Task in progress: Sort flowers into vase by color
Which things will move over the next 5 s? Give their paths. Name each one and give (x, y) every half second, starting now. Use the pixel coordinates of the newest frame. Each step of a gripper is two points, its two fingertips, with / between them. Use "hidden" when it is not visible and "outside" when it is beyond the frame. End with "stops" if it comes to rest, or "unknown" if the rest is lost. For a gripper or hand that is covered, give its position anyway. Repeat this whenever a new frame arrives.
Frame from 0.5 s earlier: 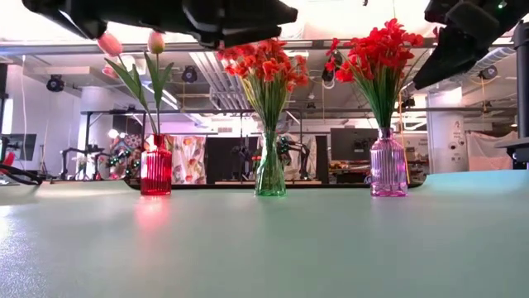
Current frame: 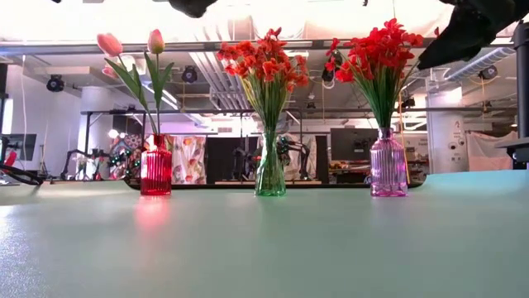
robot's left gripper: outside outside outside (133, 15)/outside (122, 25)/outside (119, 27)/outside (125, 38)/(72, 16) (129, 48)/(75, 29) (131, 60)/(77, 44) (133, 71)/(79, 57) (134, 80)/(79, 68)
robot's right gripper: (419, 62)/(418, 69) (431, 11)/(423, 29) outside/(411, 6) outside outside/(423, 7) (442, 6)/(421, 26) (427, 22)/(414, 39) (427, 22)/(414, 39) (427, 61)/(414, 73) (448, 68)/(424, 82) (439, 75)/(419, 89)

